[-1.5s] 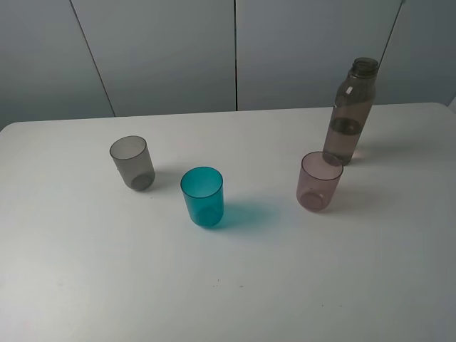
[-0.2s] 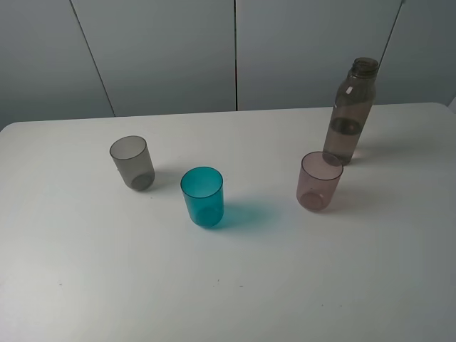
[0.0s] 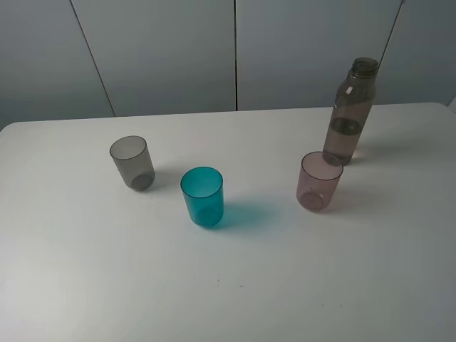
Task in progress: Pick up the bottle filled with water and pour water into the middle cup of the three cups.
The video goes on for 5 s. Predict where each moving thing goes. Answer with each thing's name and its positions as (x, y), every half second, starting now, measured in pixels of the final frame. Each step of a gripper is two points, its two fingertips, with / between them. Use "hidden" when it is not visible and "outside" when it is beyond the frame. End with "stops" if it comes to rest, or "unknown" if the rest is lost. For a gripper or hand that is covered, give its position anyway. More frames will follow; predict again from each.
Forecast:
black robot gripper: outside outside outside outside (413, 58)/(413, 50) (414, 72)/(413, 64) (408, 97)/(408, 89) (396, 119)/(397, 112) (382, 129)/(398, 119) (368, 138)/(400, 124) (355, 142)/(392, 125)

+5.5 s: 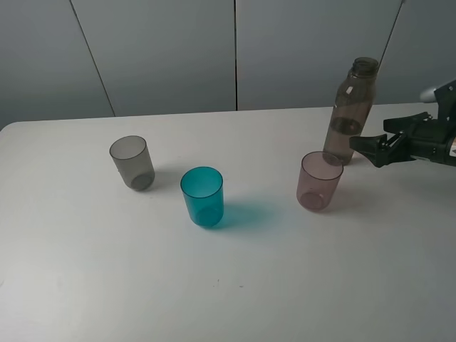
smoky brown transparent bottle: (351, 113) (351, 113) (351, 113) (351, 113) (351, 113) (351, 113) (350, 113) (349, 110) (351, 103) (306, 89) (269, 84)
black robot gripper: (349, 143)/(383, 125) (342, 143)/(373, 125) (329, 142)/(359, 123) (325, 134)/(354, 115) (318, 132)/(348, 114) (317, 128)/(347, 111) (316, 126)/(345, 109) (320, 122)/(342, 110) (321, 115)/(345, 103) (277, 104)/(300, 89) (241, 101)/(265, 84)

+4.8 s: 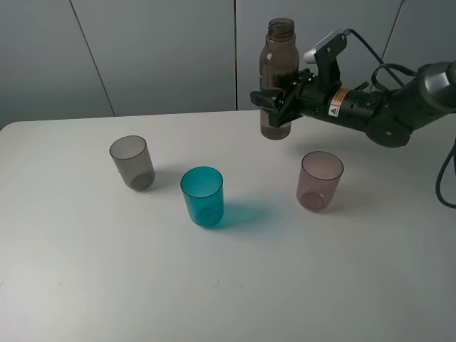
smoky brown transparent bottle: (279, 81) (255, 88) (245, 90) (236, 99) (232, 110) (233, 118) (234, 120) (233, 121) (233, 122) (233, 119) (233, 117)
black robot gripper: (250, 97)/(274, 81) (229, 106)/(253, 88) (222, 112)/(244, 85) (215, 120)/(234, 85) (217, 130)/(224, 92) (225, 138)/(218, 98) (228, 138)/(217, 99) (230, 138)/(216, 100) (232, 138)/(215, 100) (234, 135)/(215, 98) (235, 132)/(215, 96)

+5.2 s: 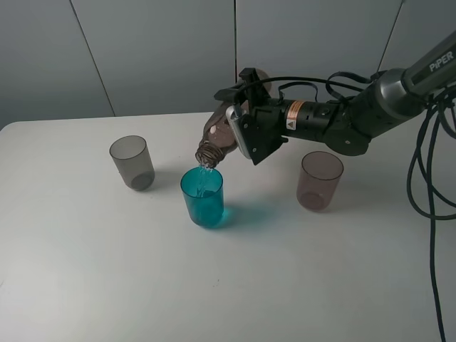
smoky brown transparent bottle: (233, 116) (231, 111) (229, 106) (226, 102) (222, 101) (221, 104) (224, 101) (237, 68) (266, 64) (276, 78) (278, 93)
black robot gripper: (235, 131)/(214, 95) (233, 124)/(211, 90) (231, 117)/(208, 84) (229, 111)/(204, 79) (225, 104)/(197, 78) (223, 109)/(198, 79) (216, 118)/(210, 79) (211, 93)/(233, 65) (238, 80)/(261, 64) (249, 92)/(272, 78) (252, 104)/(274, 91)

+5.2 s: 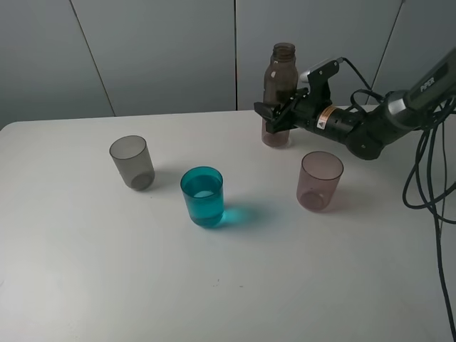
black robot gripper: (254, 106)/(276, 94) (254, 108)/(276, 96) (251, 109)/(280, 94) (284, 74)/(310, 63) (317, 39)/(340, 32) (351, 4)/(369, 1) outside outside outside outside outside

